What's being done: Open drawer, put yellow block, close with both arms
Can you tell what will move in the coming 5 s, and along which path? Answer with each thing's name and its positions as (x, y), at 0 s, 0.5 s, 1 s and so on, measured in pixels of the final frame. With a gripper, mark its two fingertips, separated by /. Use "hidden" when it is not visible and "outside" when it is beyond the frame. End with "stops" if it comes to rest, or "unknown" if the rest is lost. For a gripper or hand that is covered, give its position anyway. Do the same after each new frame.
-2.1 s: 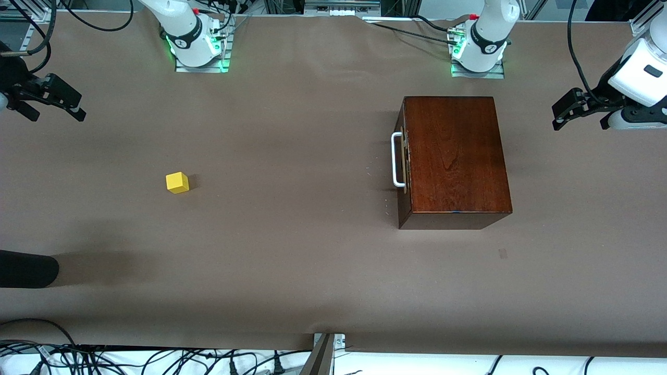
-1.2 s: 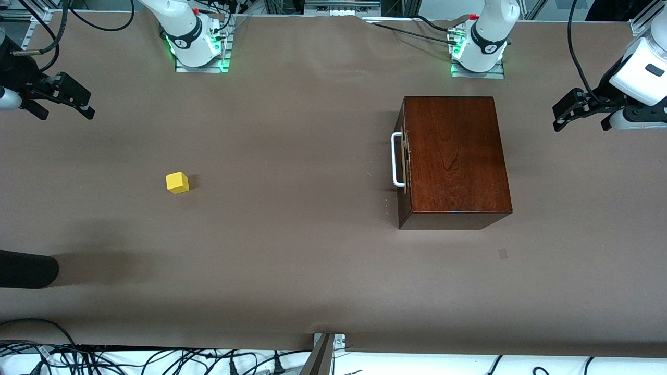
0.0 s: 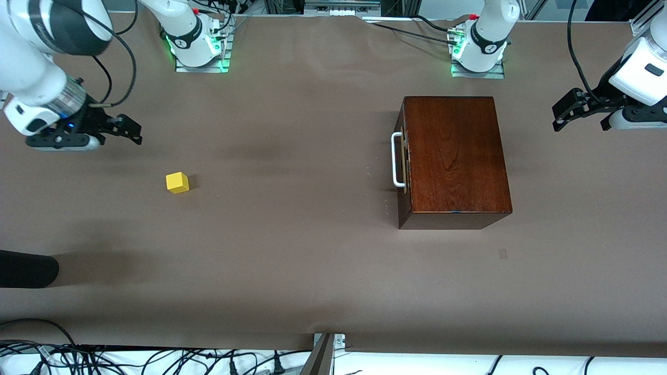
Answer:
yellow block: (177, 182) (177, 182) (177, 182) (177, 182) (177, 182) (177, 182) (177, 182) (173, 182) (161, 177) (123, 159) (98, 150)
robot's left gripper: (556, 127)/(601, 126) (558, 129)/(602, 128) (559, 130)/(604, 129) (551, 124)/(596, 124) (540, 121)/(585, 122) (533, 121)/(577, 123) (445, 118)/(485, 117) (379, 126)/(416, 125) (359, 142)/(391, 143) (363, 152)/(393, 153) (368, 155)/(398, 155)
robot's right gripper: (105, 142)/(138, 142) (123, 152)/(154, 152) (135, 162)/(165, 163) (150, 171)/(178, 171) (160, 177)/(186, 176) (164, 183)/(190, 181) (164, 189)/(188, 186) (170, 190)/(185, 188) (157, 186)/(174, 184) (110, 164)/(130, 162) (90, 160)/(113, 159)

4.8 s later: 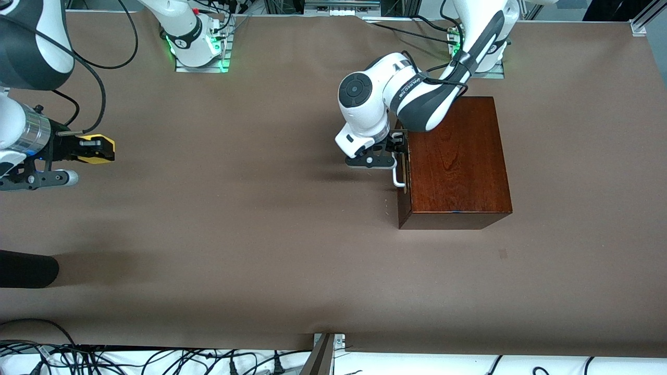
wooden drawer with white handle: (452, 161) (452, 161) (449, 161) (441, 161) (433, 161) (423, 161) (415, 161) (404, 161) (398, 161) stops
robot's left gripper: (367, 153)/(397, 153) (366, 159)/(395, 159) (365, 161)/(393, 161) (357, 162)/(386, 161) (349, 162)/(377, 161) (336, 163)/(365, 162) (331, 164)/(359, 162) (320, 165)/(348, 163) (319, 166)/(347, 163) (305, 166)/(334, 163) (311, 160)/(340, 158)

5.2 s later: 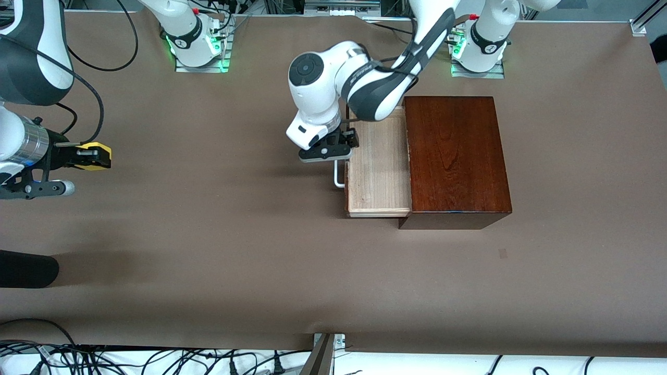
yellow block: (94, 156) (108, 156) (159, 148) (246, 126) (322, 120) (360, 136) (371, 162) (374, 168) stops
robot's left gripper: (317, 154)/(347, 151) (338, 140)/(373, 134) (411, 142)/(450, 139) (501, 133)/(544, 133) (546, 129)/(587, 129) (544, 129)/(585, 129) (549, 130)/(591, 130) (557, 132)/(599, 132) (561, 135)/(604, 134) stops
robot's right gripper: (85, 165)/(108, 164) (90, 165)/(112, 165) (143, 159)/(164, 163) (236, 127)/(256, 134) (312, 123)/(330, 133) (350, 135)/(363, 149) (364, 160)/(364, 176) (368, 163)/(366, 179) (371, 160)/(370, 175) (372, 157)/(370, 176) (372, 152)/(370, 178)

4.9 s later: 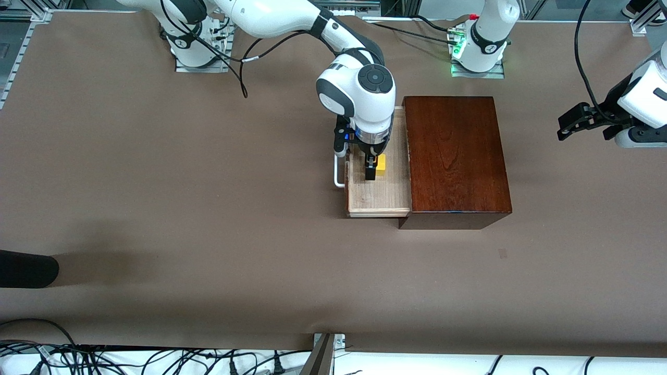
robot's left gripper: (561, 136)/(603, 135) (560, 136)/(603, 135) (558, 136)/(600, 136) (546, 135)/(590, 135) (479, 133)/(520, 128) (396, 130)/(430, 117) (335, 137)/(363, 119) (303, 152)/(324, 132) (306, 150)/(311, 145) (322, 158)/(322, 158) (329, 161)/(329, 161)
robot's right gripper: (372, 152)/(370, 178) (371, 152)/(369, 178) (352, 138)/(351, 168) (254, 143)/(262, 178) (135, 142)/(158, 173) (74, 124)/(108, 142) (41, 96)/(81, 96) (63, 118)/(102, 115) (75, 114)/(114, 109) stops

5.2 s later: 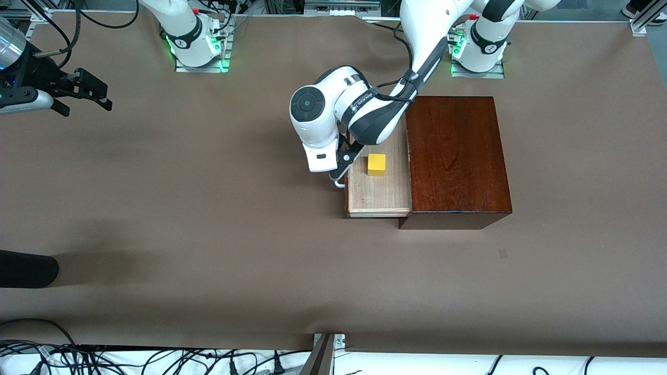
yellow block: (376, 165) (386, 165) (396, 165) hidden hidden hidden hidden hidden hidden hidden hidden
wooden drawer with white handle: (395, 161) (405, 161) (417, 161) (438, 161) (453, 161) stops
robot's left gripper: (329, 161)/(330, 161) (337, 162)/(337, 162) (350, 161)/(351, 161) (378, 163)/(378, 163) (390, 167)/(390, 167) (377, 155)/(391, 147) (428, 152)/(464, 140) (504, 132)/(546, 127) (551, 120)/(595, 120) (553, 119)/(597, 119) (560, 120)/(604, 119)
robot's right gripper: (70, 113)/(109, 108) (66, 112)/(105, 108) (55, 112)/(97, 107) stops

